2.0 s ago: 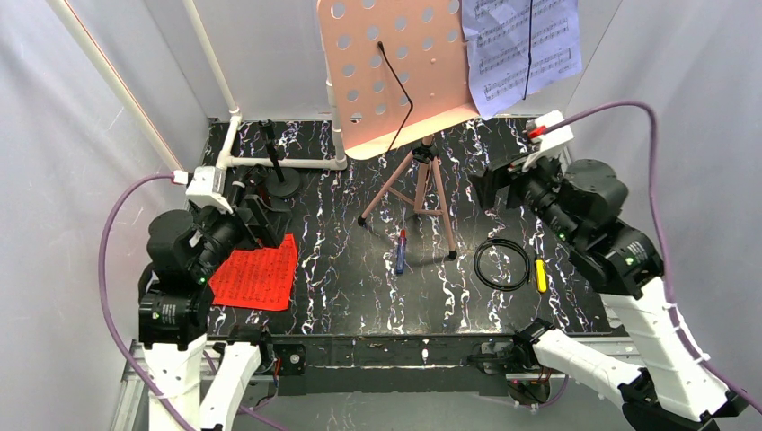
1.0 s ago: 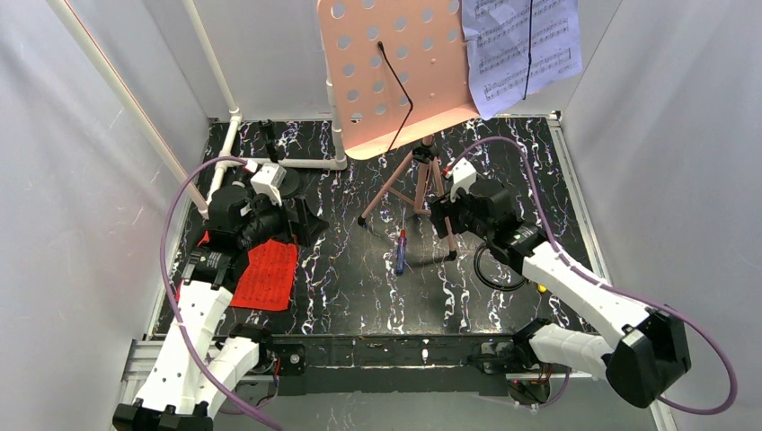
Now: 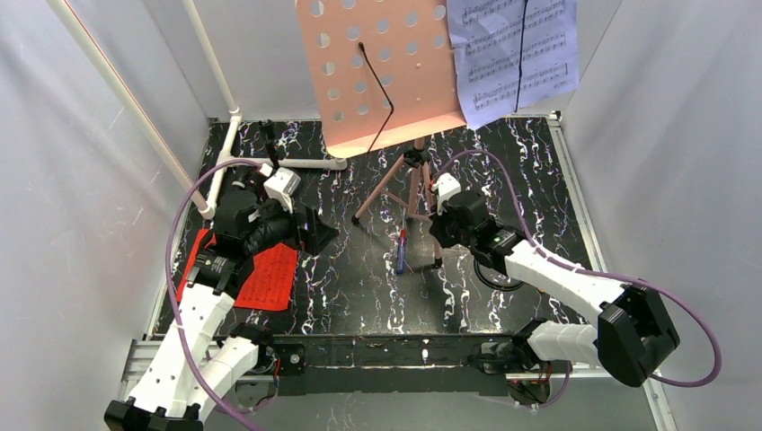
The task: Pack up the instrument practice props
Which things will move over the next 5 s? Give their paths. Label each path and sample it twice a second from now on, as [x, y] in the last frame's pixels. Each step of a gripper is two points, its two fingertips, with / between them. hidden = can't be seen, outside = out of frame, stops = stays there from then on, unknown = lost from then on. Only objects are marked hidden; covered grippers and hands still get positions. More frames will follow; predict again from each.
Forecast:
lavender sheet music: [513, 51] [514, 61] [514, 63] [514, 63] [514, 63] [514, 63] [511, 61] [510, 61] [510, 61] [494, 64] [467, 71]
robot's left gripper: [314, 219]/[339, 231] [333, 227]/[356, 243] [365, 218]/[386, 243] [415, 170]/[446, 197] [441, 138]/[473, 153] [443, 119]/[468, 125] [449, 123]/[470, 125] [459, 118]/[471, 118] [468, 119]/[468, 119] [439, 112]/[439, 112] [404, 124]/[404, 124]
robot's right gripper: [434, 230]/[435, 229] [427, 243]/[434, 240] [446, 214]/[474, 204] [494, 183]/[531, 171] [503, 130]/[543, 121] [502, 92]/[528, 88] [513, 76]/[516, 75] [515, 76]/[515, 76] [520, 79]/[520, 79] [529, 79]/[529, 79] [530, 79]/[530, 79]

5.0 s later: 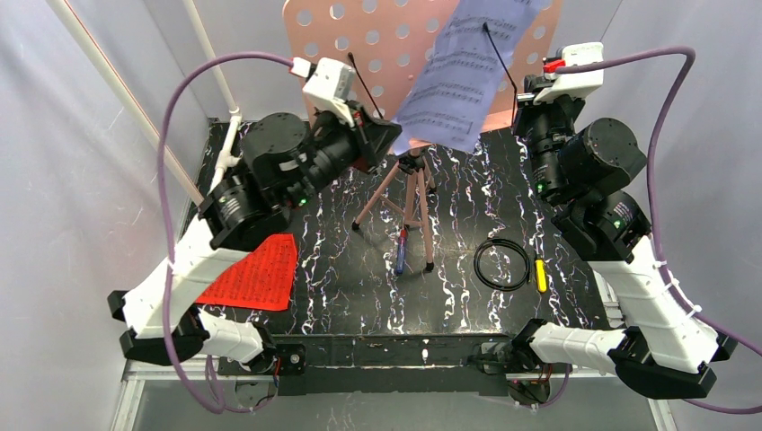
lavender sheet music: [464, 71] [425, 90] [412, 127] [393, 207] [369, 256] [351, 266] [333, 277] [302, 239] [310, 233] [291, 217] [254, 218]
robot's left gripper: [400, 125]/[400, 125] [360, 135]/[360, 135] [317, 158]/[317, 158] [299, 221]/[299, 221] [324, 261]/[324, 261] [330, 258]/[330, 258] [293, 244]/[293, 244] [265, 243]/[265, 243] [288, 255]/[288, 255] [260, 230]/[260, 230] [241, 219]/[241, 219]
robot's right gripper: [530, 79]/[530, 79] [526, 83]/[526, 83] [524, 84]/[524, 84] [516, 88]/[521, 87] [492, 103]/[538, 93] [502, 130]/[557, 117] [512, 157]/[565, 145] [493, 185]/[539, 171] [446, 229]/[478, 203] [453, 239]/[484, 212] [457, 244]/[488, 216]

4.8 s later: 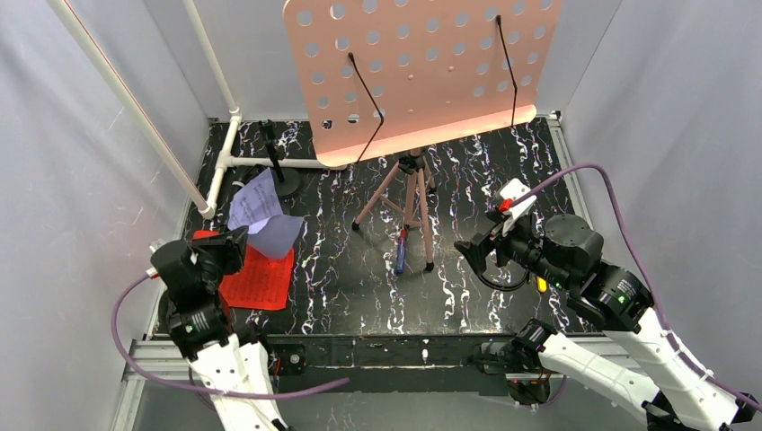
lavender sheet music: [263, 217] [234, 222] [231, 222] [227, 248] [226, 266] [227, 270] [239, 276] stops
robot's left gripper: [246, 226]/[246, 226] [228, 238]/[228, 238] [216, 221]/[216, 221] [236, 238]/[236, 238] [258, 261]/[258, 260] [251, 273]/[256, 246] [246, 254]/[260, 233] [260, 283]/[269, 251] [231, 307]/[229, 271] [219, 323]/[210, 291] [216, 328]/[207, 296]
robot's right gripper: [455, 242]/[486, 215] [459, 245]/[490, 217] [461, 246]/[491, 218] [460, 247]/[491, 218] [457, 248]/[486, 219] [447, 243]/[476, 216] [424, 244]/[452, 222] [412, 256]/[436, 233] [419, 258]/[442, 233] stops

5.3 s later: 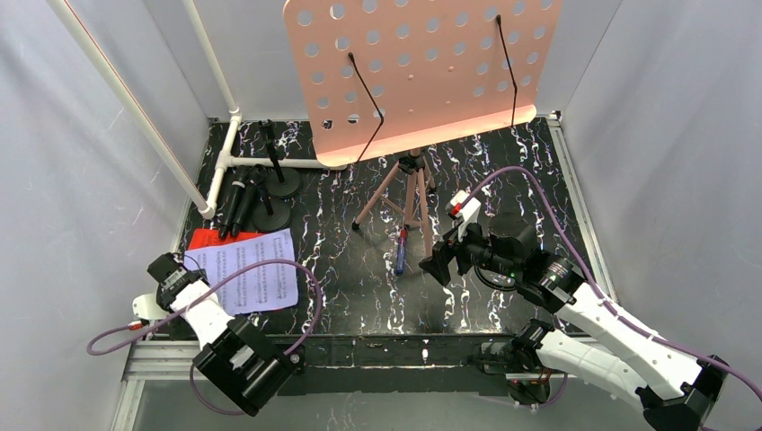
lavender sheet music: [240, 275] [242, 272] [246, 270] [248, 269] [246, 269] [241, 269] [234, 269] [227, 268] stops
robot's left gripper: [209, 322]/[200, 289] [196, 305]/[193, 272] [202, 287]/[203, 253] [195, 292]/[202, 256] [233, 255]/[250, 228] [305, 256]/[329, 242] [304, 274]/[331, 261] [293, 271]/[321, 258] [333, 224]/[356, 216] [375, 199]/[399, 207] [375, 200]/[400, 221]
robot's right gripper: [420, 263]/[443, 238] [421, 262]/[444, 238] [420, 263]/[444, 238] [420, 262]/[444, 238] [419, 263]/[443, 239] [422, 260]/[447, 236] [427, 252]/[455, 229] [427, 249]/[455, 227] [423, 222]/[453, 205] [420, 206]/[447, 191] [415, 207]/[439, 193]

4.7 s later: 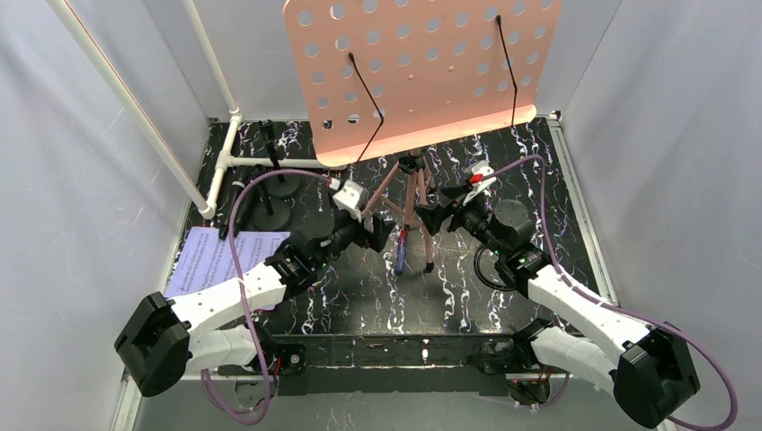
robot's left gripper: [369, 206]/[395, 221] [383, 185]/[407, 209] [391, 163]/[410, 182] [406, 164]/[416, 175] [411, 166]/[411, 166] [400, 166]/[406, 168] [394, 171]/[413, 176] [381, 180]/[402, 186] [373, 200]/[399, 209] [356, 182]/[381, 190] [378, 158]/[402, 167]
robot's right gripper: [416, 204]/[442, 189] [415, 210]/[438, 195] [414, 212]/[436, 197] [413, 214]/[433, 200] [413, 214]/[432, 201] [412, 215]/[431, 201] [412, 215]/[431, 201] [409, 216]/[427, 203] [408, 218]/[425, 204] stops

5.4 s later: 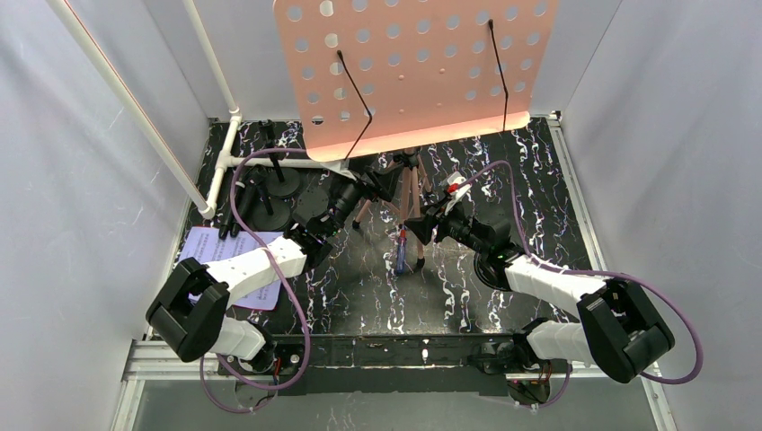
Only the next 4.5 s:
pink perforated tripod music stand: [412, 90] [408, 89] [401, 91] [396, 94] [396, 94] [396, 94] [392, 96] stops
robot's left gripper: [377, 155]/[401, 163] [378, 155]/[395, 158] [380, 158]/[387, 159] [360, 164]/[378, 163] [353, 174]/[374, 178] [383, 178]/[385, 179] [386, 182]/[387, 183] [387, 190]/[394, 197] [380, 182]/[397, 199] [378, 171]/[400, 190]
robot's right gripper: [406, 220]/[420, 208] [406, 220]/[420, 208] [405, 220]/[420, 208] [401, 211]/[416, 198] [397, 202]/[407, 193] [395, 200]/[398, 196] [389, 198]/[392, 194] [391, 208]/[394, 204] stops

